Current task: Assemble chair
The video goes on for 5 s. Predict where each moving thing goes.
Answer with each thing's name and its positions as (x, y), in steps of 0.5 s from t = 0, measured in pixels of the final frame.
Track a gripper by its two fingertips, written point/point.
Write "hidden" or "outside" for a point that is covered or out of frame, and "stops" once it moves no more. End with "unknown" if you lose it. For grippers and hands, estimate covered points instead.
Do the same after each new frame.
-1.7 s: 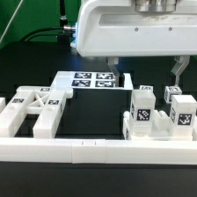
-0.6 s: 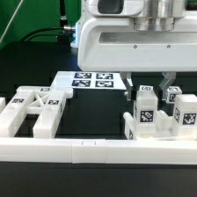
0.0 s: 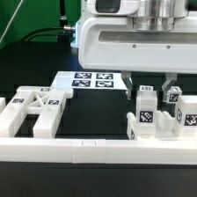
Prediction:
gripper: (137, 98)/(156, 99) (137, 97)/(155, 101) (145, 96)/(156, 102) (143, 93)/(164, 105) (140, 94)/(176, 105) (134, 97)/(178, 101) (135, 101)/(177, 100) (137, 104)/(168, 100) (144, 103)/(161, 101) (140, 102)/(158, 104) (139, 101)/(155, 106)

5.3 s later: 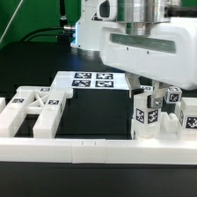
gripper: (140, 101)/(151, 106) (144, 100)/(148, 105) (142, 98)/(162, 109) (134, 99)/(170, 107) (131, 101)/(174, 105) (129, 104)/(172, 104) (135, 104)/(164, 104) (139, 104)/(158, 105) (138, 103)/(153, 106) (140, 102)/(147, 108) (138, 100)/(150, 111)

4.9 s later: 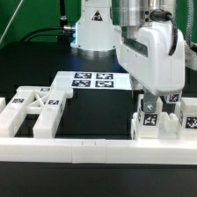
gripper: (140, 101)/(148, 109) (133, 100)/(162, 111) (129, 102)/(169, 108) (127, 105)/(170, 106) (137, 105)/(159, 106) (139, 104)/(156, 108) (146, 103)/(154, 110) (147, 103)/(153, 111) (139, 101)/(166, 113) (131, 103)/(170, 111) (126, 105)/(169, 109)

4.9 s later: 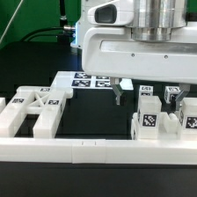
white chair leg: (149, 119) (149, 119) (146, 119) (147, 119) (148, 120) (148, 120) (149, 120) (149, 120) (149, 120) (145, 120) (143, 119)
gripper: (128, 105)/(170, 109) (126, 106)/(169, 108) (138, 106)/(157, 108) (140, 105)/(155, 110) (146, 104)/(152, 110) (145, 100)/(155, 114) (137, 101)/(165, 114) (129, 103)/(168, 113) (125, 104)/(167, 110) (131, 106)/(158, 109) (136, 106)/(154, 109)

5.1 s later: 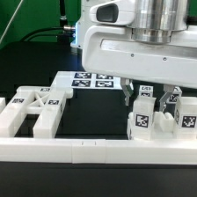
white chair leg: (143, 119) (147, 120) (149, 120) (144, 118) (143, 118) stops
gripper: (137, 106)/(155, 109) (141, 105)/(155, 111) (147, 105)/(153, 111) (145, 103)/(145, 110) (142, 97)/(150, 111) (136, 93)/(166, 106) (129, 93)/(171, 101) (127, 92)/(171, 98) (128, 84)/(172, 88) (126, 79)/(167, 81) (128, 84)/(168, 84)

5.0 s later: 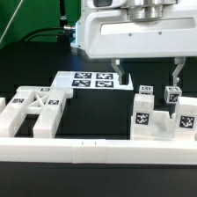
white chair leg: (143, 118) (143, 118) (143, 118) (143, 118) (143, 118) (143, 118) (143, 118) (143, 116) (144, 115) (136, 87) (127, 86)
white chair seat with attached leg: (166, 128) (166, 128) (166, 128) (166, 128) (166, 128) (166, 128) (166, 128) (166, 128) (165, 127) (157, 101) (149, 96)
gripper: (128, 84)/(168, 84) (126, 88)/(165, 89) (124, 95)/(162, 96) (118, 103)/(157, 104) (115, 108)/(154, 109) (112, 125)/(149, 128) (111, 131)/(148, 134) (122, 131)/(137, 133) (128, 129)/(130, 130) (119, 96)/(121, 96) (117, 96)/(119, 96)

